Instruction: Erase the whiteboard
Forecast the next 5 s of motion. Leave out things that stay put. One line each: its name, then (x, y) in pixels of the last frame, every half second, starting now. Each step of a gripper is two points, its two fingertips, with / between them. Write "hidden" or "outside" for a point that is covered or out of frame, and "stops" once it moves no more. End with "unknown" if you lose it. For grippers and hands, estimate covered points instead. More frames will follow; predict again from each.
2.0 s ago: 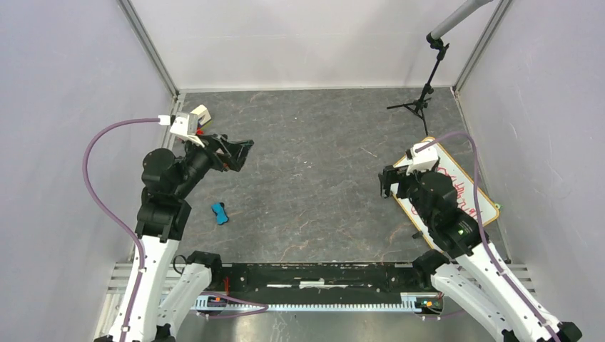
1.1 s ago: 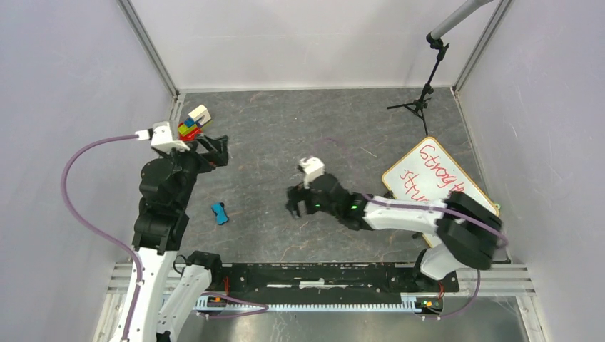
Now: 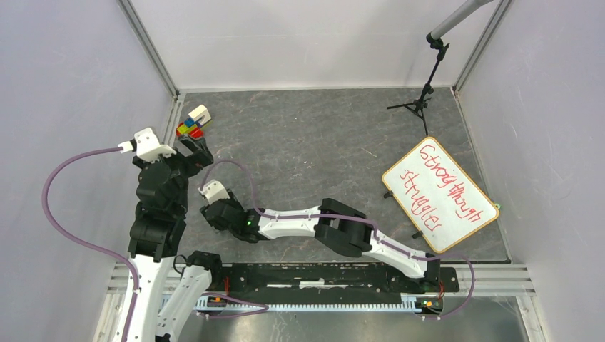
blue eraser: hidden hidden hidden (421, 179) (420, 179) (416, 177) (415, 176) (415, 176) (410, 172) (403, 168) (412, 164)
robot's left gripper: (173, 151)/(201, 138) (176, 150)/(204, 138) (183, 148)/(211, 138) (189, 148)/(217, 138) (190, 147)/(218, 139) stops
robot's right gripper: (214, 216)/(228, 205) (249, 207)/(255, 201) (384, 187)/(391, 186) (417, 184)/(425, 184) (412, 184)/(423, 183) (412, 180)/(417, 180) (411, 181)/(420, 181) (412, 181)/(418, 181) (403, 174)/(407, 174) (400, 172)/(404, 172) (420, 170)/(424, 170)

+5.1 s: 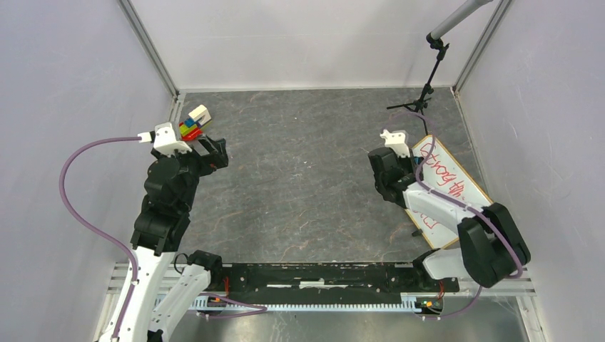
blue eraser: (415, 163) hidden hidden hidden hidden (406, 179) hidden (410, 181) hidden hidden hidden
robot's left gripper: (194, 147)/(223, 139) (195, 147)/(223, 139) (196, 147)/(224, 139) (196, 147)/(224, 139) (196, 147)/(224, 139) (196, 147)/(224, 139) (198, 146)/(227, 140) (253, 143)/(274, 145) (343, 186)/(358, 198) (382, 192)/(394, 203) (388, 187)/(395, 195)
robot's right gripper: (414, 168)/(418, 168) (401, 169)/(404, 168) (417, 172)/(421, 173) (402, 174)/(406, 173) (420, 183)/(424, 183) (407, 183)/(411, 183) (421, 189)/(425, 190) (409, 186)/(413, 186) (426, 192)/(430, 193) (433, 193)/(437, 194) (434, 193)/(438, 195)

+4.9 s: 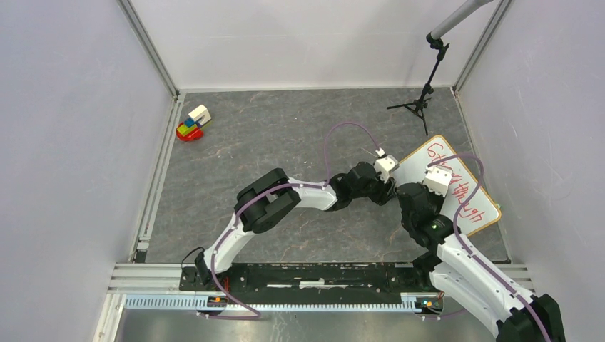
wood-framed whiteboard: (445, 193) (445, 193) (438, 185) (423, 175) (424, 174) (432, 175) (425, 171) (417, 166) stops
robot's left gripper: (388, 187)/(396, 195) (394, 190)/(397, 195) (384, 188)/(387, 191) (372, 185)/(376, 187) (368, 185)/(372, 187) (365, 184)/(368, 186) (363, 183)/(366, 185) (348, 184)/(359, 190) (345, 158)/(363, 166) (362, 160)/(372, 163) (371, 162)/(372, 163)
robot's right gripper: (434, 193)/(438, 195) (433, 194)/(438, 195) (425, 187)/(429, 189) (400, 182)/(404, 183) (419, 188)/(422, 190) (422, 189)/(426, 190) (401, 189)/(405, 190) (397, 183)/(401, 183) (393, 178)/(397, 178) (393, 175)/(397, 175) (405, 179)/(409, 179)

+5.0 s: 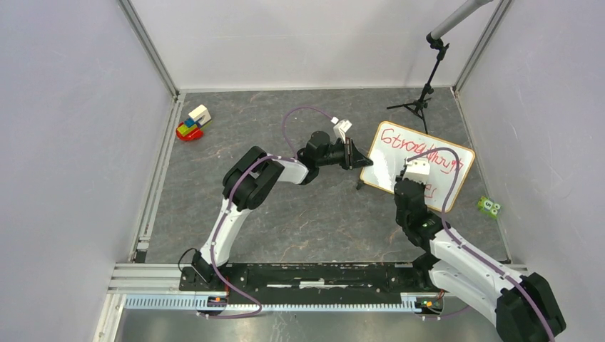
wood-framed whiteboard: (417, 166) (412, 165) (405, 163) (401, 162) (400, 160) stops
robot's left gripper: (371, 162)/(373, 163) (365, 162)/(366, 162) (358, 159)/(359, 160) (354, 159)/(356, 159) stops
robot's right gripper: (406, 180)/(410, 180) (425, 186)/(429, 187) (422, 184)/(427, 186) (397, 179)/(401, 180) (419, 181)/(423, 183) (395, 178)/(399, 178) (415, 175)/(418, 177) (394, 176)/(398, 177) (409, 173)/(413, 174) (386, 173)/(390, 173) (412, 177)/(416, 179)

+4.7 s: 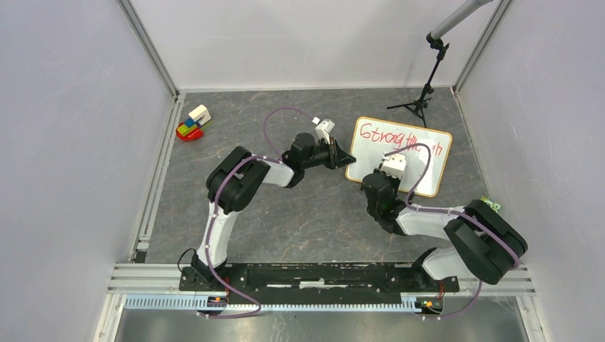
blue eraser: hidden hidden hidden (422, 169) (424, 166) (428, 168) (429, 164) (419, 150) (390, 152) (388, 151) (405, 150)
robot's right gripper: (388, 171)/(392, 172) (409, 177)/(413, 179) (393, 164)/(396, 165) (421, 178)/(424, 180) (414, 168)/(417, 170) (429, 180)/(431, 182) (430, 167)/(433, 169) (416, 156)/(419, 157) (386, 158)/(389, 159) (364, 161)/(368, 161) (394, 157)/(398, 158)

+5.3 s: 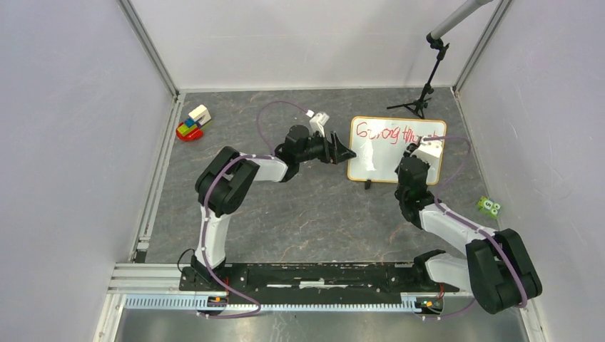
blue eraser: (413, 148) (404, 135) (390, 129) (376, 128) hidden hidden hidden hidden hidden hidden hidden
robot's left gripper: (343, 152)/(355, 155) (351, 121)/(362, 124) (351, 138)/(359, 138) (358, 141)/(361, 142) stops
robot's right gripper: (410, 155)/(413, 156) (402, 142)/(405, 143) (388, 134)/(392, 134) (376, 135)/(380, 135) (367, 133)/(370, 133) (397, 137)/(400, 138) (372, 139)/(376, 139) (385, 136)/(389, 136) (393, 145)/(397, 145) (377, 135)/(381, 135) (399, 130)/(403, 130)

